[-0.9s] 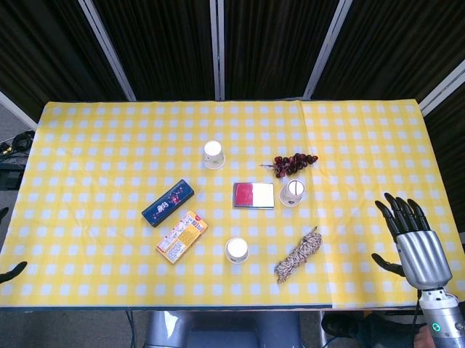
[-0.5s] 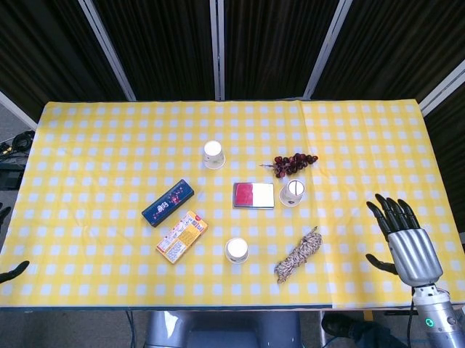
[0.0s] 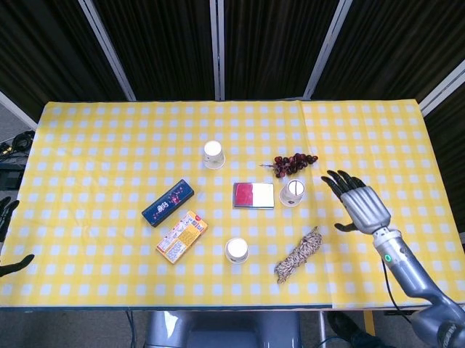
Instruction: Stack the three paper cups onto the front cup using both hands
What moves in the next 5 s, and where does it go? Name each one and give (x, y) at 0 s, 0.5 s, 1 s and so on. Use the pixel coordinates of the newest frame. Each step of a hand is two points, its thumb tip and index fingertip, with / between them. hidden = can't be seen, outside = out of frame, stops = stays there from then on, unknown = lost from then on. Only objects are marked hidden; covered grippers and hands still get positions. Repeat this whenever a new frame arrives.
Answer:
white paper cup with black line: (292, 193) (292, 193) (292, 193) (281, 199) (249, 225) (239, 246) (237, 250) stops
left robot hand: (33, 256)/(19, 201) (36, 253)/(23, 199) (36, 252)/(23, 199) (36, 253)/(23, 200) (37, 255)/(24, 201) (35, 255)/(21, 201) (35, 254)/(22, 201) (34, 253)/(21, 200) (45, 239)/(35, 186) (97, 188)/(100, 136) (159, 165)/(171, 130)
right robot hand: (335, 225)/(322, 178) (307, 211)/(298, 172) (293, 202)/(291, 177) (283, 206)/(276, 187) (254, 234)/(242, 215) (244, 253)/(229, 236) (245, 259)/(225, 238) (264, 261)/(229, 221) (313, 237)/(289, 192) (353, 241)/(349, 191) (363, 236)/(362, 186)

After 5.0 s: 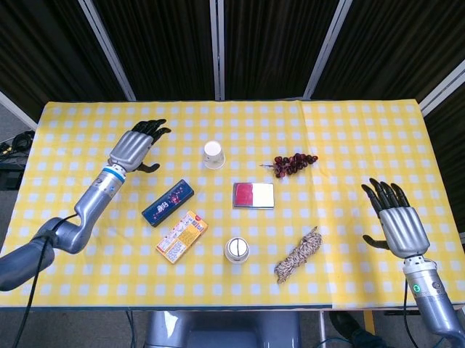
white paper cup: (214, 155) (214, 155) (212, 160) (211, 157) (211, 153) (214, 183) (228, 225) (236, 245) (236, 249) stops
left robot hand: (159, 165)/(171, 130) (199, 159)/(211, 130) (211, 166)/(219, 147) (212, 162)/(218, 147) (210, 159)/(217, 143) (210, 190)/(222, 176) (222, 232)/(237, 220) (229, 252)/(246, 241) (230, 255)/(247, 245) (223, 258)/(251, 243) (212, 255)/(254, 227)
right robot hand: (363, 236)/(362, 186) (371, 231)/(372, 181) (376, 228)/(380, 177) (377, 228)/(382, 176) (374, 228)/(379, 177) stops

